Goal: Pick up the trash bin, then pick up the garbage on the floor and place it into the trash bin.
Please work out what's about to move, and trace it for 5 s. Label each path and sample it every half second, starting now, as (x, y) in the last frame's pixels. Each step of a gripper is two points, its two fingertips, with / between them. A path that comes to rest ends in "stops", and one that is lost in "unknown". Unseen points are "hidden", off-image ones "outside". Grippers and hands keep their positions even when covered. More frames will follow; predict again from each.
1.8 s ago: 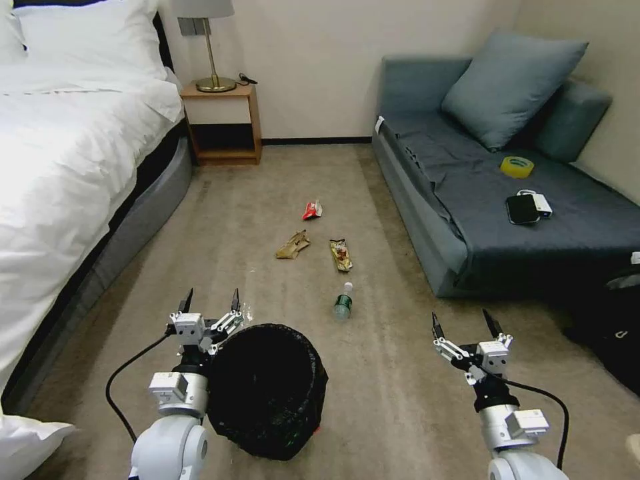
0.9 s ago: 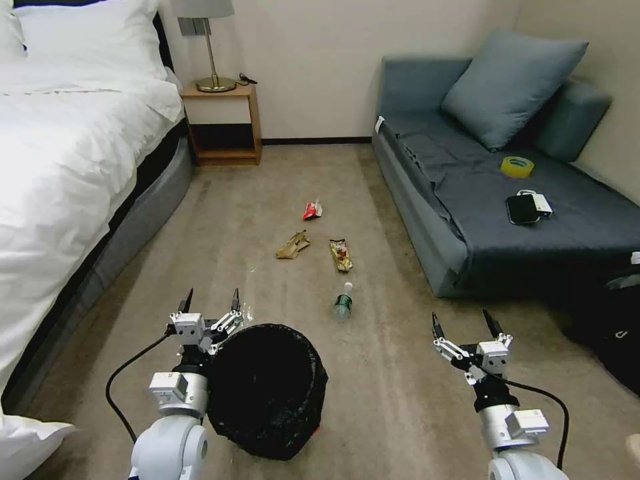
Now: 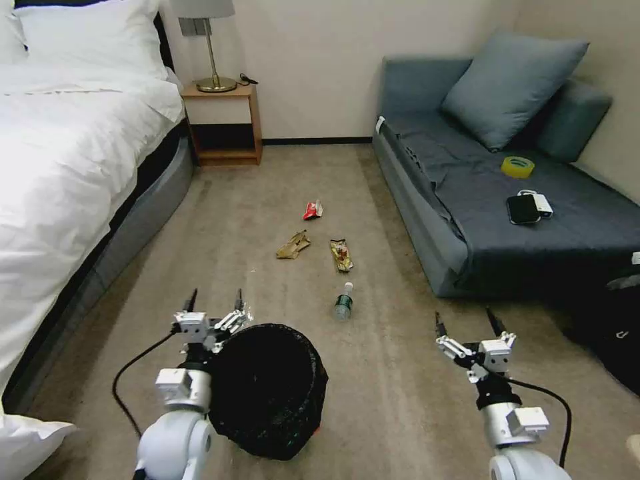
black trash bin: (267, 391) (267, 391) (267, 391) (267, 391) (268, 391) (272, 382) (276, 360) (247, 339) (240, 331) (237, 328) (233, 325)
plastic bottle with green label: (344, 302) (344, 302) (344, 302) (344, 302) (344, 302) (344, 302) (344, 302) (344, 302) (344, 302) (346, 319) (347, 342)
shiny gold snack wrapper: (341, 255) (341, 255) (341, 255) (341, 255) (341, 255) (341, 255) (341, 255) (341, 255) (341, 255) (343, 267) (344, 283)
robot's left gripper: (198, 296)/(243, 295) (204, 297)/(246, 295) (183, 327)/(227, 320) (202, 367)/(241, 358) (216, 368)/(234, 363) (226, 360)/(228, 360) (231, 340)/(233, 339) (194, 321)/(196, 321) (190, 318)/(192, 317) (188, 315)/(190, 314) (186, 314)/(188, 314)
robot's right gripper: (491, 312)/(441, 315) (531, 311)/(478, 307) (515, 321)/(465, 316) (507, 329)/(457, 324) (506, 332)/(457, 326) (502, 333)/(452, 328) (494, 320)/(444, 319) (483, 307)/(432, 315) (478, 308)/(428, 318) (478, 311)/(428, 319) (476, 314)/(426, 321)

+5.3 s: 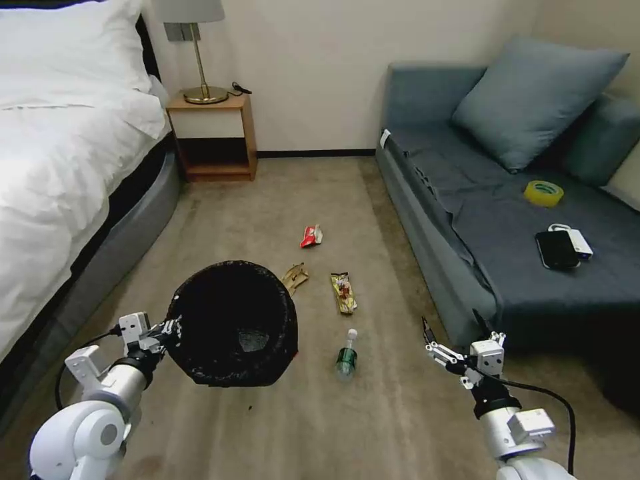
black trash bin: (231, 324) (229, 323) (225, 320) (226, 317) (216, 314) (201, 316) (199, 320) (199, 321) (210, 322) (239, 328) (274, 337)
plastic bottle with green label: (347, 356) (349, 388) (351, 406) (351, 409) (351, 409) (351, 409) (351, 409) (357, 409) (373, 363) (368, 283) (312, 267)
shiny gold snack wrapper: (344, 293) (345, 314) (346, 325) stops
robot's left gripper: (181, 312)/(183, 311) (179, 313)/(181, 312) (174, 309)/(176, 309) (177, 305)/(179, 304) (166, 304)/(168, 303) (150, 308)/(152, 307) (148, 312)/(150, 311) (149, 313)/(151, 312) (157, 309)/(159, 309) (199, 314)/(200, 314) (233, 322)/(235, 322)
robot's right gripper: (474, 314)/(425, 322) (467, 315)/(418, 323) (437, 317)/(393, 324) (384, 355)/(348, 354) (367, 374)/(333, 370) (384, 379)/(351, 379) (371, 400)/(338, 399) (366, 401)/(345, 401) (372, 378)/(365, 378) (376, 255)/(368, 255) (292, 253)/(283, 257)

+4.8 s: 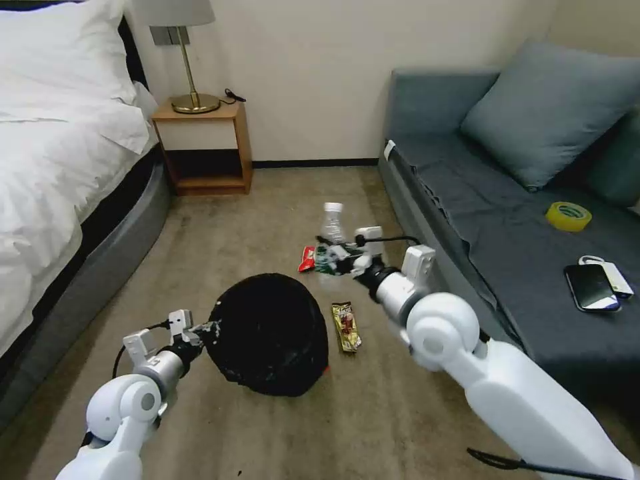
black trash bin: (267, 334) (284, 343) (289, 342) (283, 338) (253, 321) (241, 315) (235, 313) (230, 311) (228, 309) (225, 307) (218, 305)
plastic bottle with green label: (330, 249) (285, 295) (272, 327) (280, 356) (253, 340) (241, 335) (236, 333) (232, 330) (230, 329) (228, 327) (221, 325)
shiny gold snack wrapper: (346, 327) (346, 327) (346, 327) (346, 327) (346, 327) (346, 327) (346, 327) (346, 330) (347, 336) (348, 342) (349, 358)
robot's left gripper: (223, 318)/(225, 317) (248, 326)/(249, 326) (242, 320)/(244, 320) (234, 317)/(235, 316) (208, 306)/(210, 305) (192, 303)/(194, 302) (186, 300)/(187, 299) (181, 300)/(183, 299) (179, 299)/(181, 299) (175, 297)/(177, 297) (164, 296)/(166, 296)
robot's right gripper: (328, 239)/(319, 240) (265, 281)/(255, 286) (286, 302)/(266, 314) (314, 289)/(278, 310) (397, 246)/(355, 268) (433, 265)/(386, 285) (433, 284)/(385, 302) (440, 294)/(392, 313) (436, 295)/(388, 315) (436, 294)/(388, 314) (428, 294)/(382, 314)

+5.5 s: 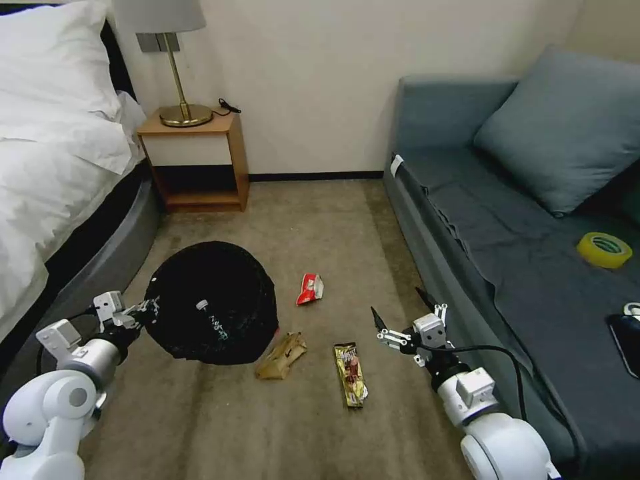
black trash bin: (210, 303) (216, 302) (223, 302) (218, 306) (213, 309) (208, 313) stops
plastic bottle with green label: (214, 323) (221, 322) (228, 322) (224, 326) (219, 329) (215, 333) stops
robot's left gripper: (161, 294)/(163, 293) (165, 293)/(167, 293) (176, 293)/(178, 292) (160, 298)/(162, 297) (160, 303)/(161, 302) stops
robot's right gripper: (420, 292)/(376, 311) (408, 298)/(368, 318) (369, 309)/(339, 317) (374, 357)/(346, 366) (364, 377)/(339, 396) (360, 381)/(337, 405) (360, 380)/(338, 404) (377, 372)/(356, 395) (374, 372)/(352, 395) (376, 370)/(355, 392) (373, 373)/(363, 385)

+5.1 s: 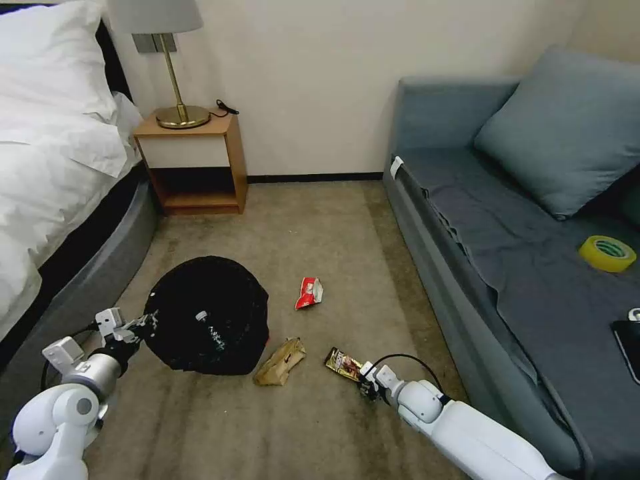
black trash bin: (206, 315) (209, 313) (215, 311) (226, 311) (238, 310) (249, 310) (241, 308) (232, 306) (217, 304) stops
plastic bottle with green label: (213, 335) (216, 333) (220, 330) (231, 329) (241, 327) (252, 326) (246, 324) (238, 322) (223, 323) stops
shiny gold snack wrapper: (355, 372) (361, 355) (366, 290) (313, 277) (260, 263) (207, 250) (228, 285) (242, 313) (230, 314) (228, 316) (223, 314)
robot's left gripper: (160, 308)/(161, 307) (163, 306)/(164, 305) (169, 301)/(171, 300) (187, 294)/(188, 293) (205, 284)/(207, 284) (208, 289)/(210, 289) (205, 288)/(206, 287) (187, 290)/(189, 289) (169, 291)/(171, 291) stops
robot's right gripper: (371, 374)/(363, 384) (369, 363)/(368, 363) (374, 303)/(373, 303) (343, 245)/(343, 245) (271, 237)/(270, 237) (231, 274)/(231, 274) (237, 282)/(229, 294) (266, 253)/(240, 281) (326, 248)/(292, 275) (354, 259)/(318, 283) (354, 263)/(319, 287)

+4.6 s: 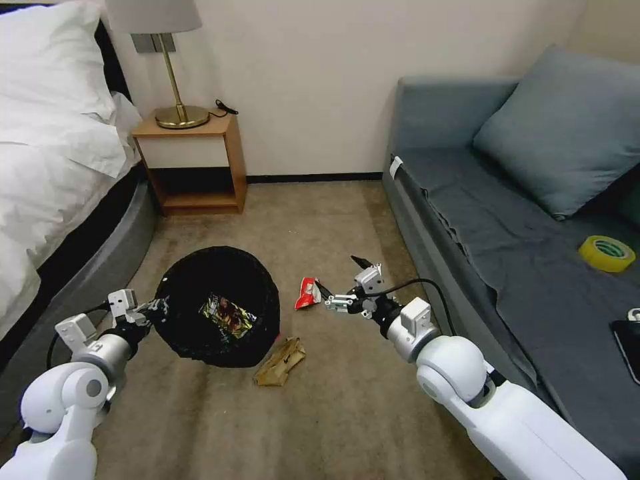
black trash bin: (217, 306) (211, 303) (202, 301) (198, 299) (196, 297) (194, 296) (192, 296) (191, 297) (184, 304) (176, 310) (173, 313)
plastic bottle with green label: (223, 325) (217, 322) (208, 320) (204, 318) (202, 317) (201, 316) (199, 316) (198, 317) (192, 323) (184, 328) (182, 331)
shiny gold snack wrapper: (228, 316) (222, 313) (213, 312) (209, 310) (207, 308) (206, 307) (204, 307) (203, 308) (196, 314) (187, 319) (185, 322)
robot's left gripper: (170, 293)/(172, 293) (164, 291)/(165, 290) (154, 290)/(156, 289) (150, 289)/(152, 288) (146, 287)/(148, 286) (145, 286)/(146, 286) (144, 287)/(146, 286) (142, 288)/(144, 288) (137, 297)/(139, 296) (127, 303)/(129, 302) (128, 306)/(129, 305)
robot's right gripper: (355, 259)/(319, 284) (355, 263)/(319, 288) (352, 265)/(317, 290) (352, 267)/(317, 291) (348, 269)/(314, 293) (345, 271)/(311, 295) (342, 276)/(308, 300) (330, 303)/(298, 327) (283, 365)/(247, 379) (287, 380)/(250, 387) (294, 387)/(257, 389)

